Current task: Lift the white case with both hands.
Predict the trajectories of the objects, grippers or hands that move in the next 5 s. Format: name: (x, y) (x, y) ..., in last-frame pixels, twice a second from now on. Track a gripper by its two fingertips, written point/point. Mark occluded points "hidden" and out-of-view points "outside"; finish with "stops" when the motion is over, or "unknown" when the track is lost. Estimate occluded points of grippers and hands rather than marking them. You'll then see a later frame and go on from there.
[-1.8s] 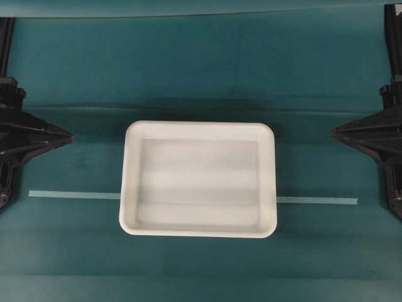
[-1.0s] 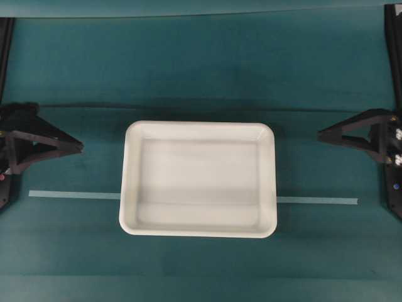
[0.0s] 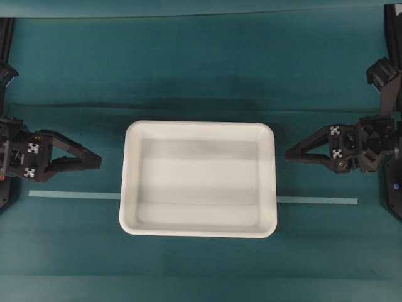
robot's left gripper: (104, 161)/(104, 165) (95, 169)/(107, 179) (97, 176)/(112, 185) (109, 166)/(126, 173) (121, 168)/(139, 175) (130, 166)/(147, 173) (128, 166)/(143, 172) (131, 169)/(134, 170) stops
robot's right gripper: (284, 153)/(289, 155) (275, 168)/(292, 170) (275, 173)/(295, 173) (267, 168)/(286, 170) (263, 169)/(284, 171) (255, 167)/(275, 169) (259, 167)/(274, 171) (268, 173)/(272, 175) (267, 173)/(271, 175) (266, 174)/(270, 176) (276, 168)/(279, 170)

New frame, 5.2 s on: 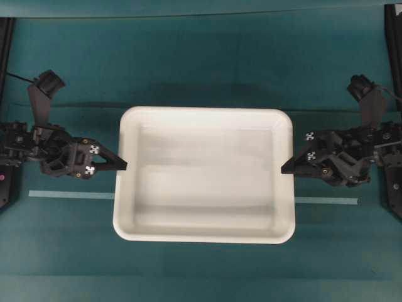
white rectangular case: (205, 174) (207, 165) (210, 152) (211, 141) (212, 131) (211, 126) (209, 131) (207, 146) (205, 161) (205, 168) (203, 173)
robot's left gripper: (130, 165)/(132, 166) (125, 153)/(126, 153) (116, 143)/(116, 143) (114, 130)/(114, 130) (108, 118)/(108, 118) (106, 111)/(106, 110) (105, 109)/(105, 108) (118, 129)/(119, 129) (121, 150)/(123, 150) (123, 158)/(126, 158) (123, 165)/(126, 165)
robot's right gripper: (280, 166)/(284, 168) (292, 159)/(295, 162) (306, 142)/(308, 145) (312, 129)/(314, 132) (326, 113)/(327, 118) (326, 114)/(327, 119) (325, 116)/(326, 121) (299, 142)/(301, 145) (288, 161)/(292, 163) (283, 166)/(287, 168) (278, 170)/(283, 171)

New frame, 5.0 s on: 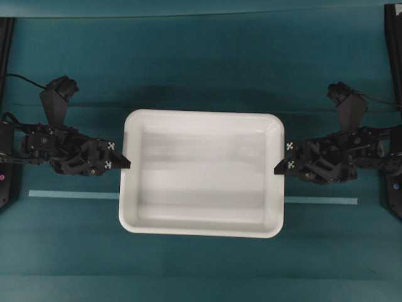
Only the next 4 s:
robot's left gripper: (123, 165)/(126, 165) (122, 166)/(124, 166) (121, 162)/(123, 162) (120, 162)/(123, 162) (119, 161)/(122, 161) (106, 161)/(134, 159) (109, 159)/(136, 158) (111, 142)/(131, 145) (87, 125)/(97, 141)
robot's right gripper: (278, 170)/(283, 171) (277, 168)/(282, 169) (277, 167)/(282, 168) (277, 166)/(282, 167) (268, 164)/(289, 168) (270, 165)/(297, 170) (265, 161)/(291, 167) (273, 149)/(294, 151) (308, 128)/(317, 110)

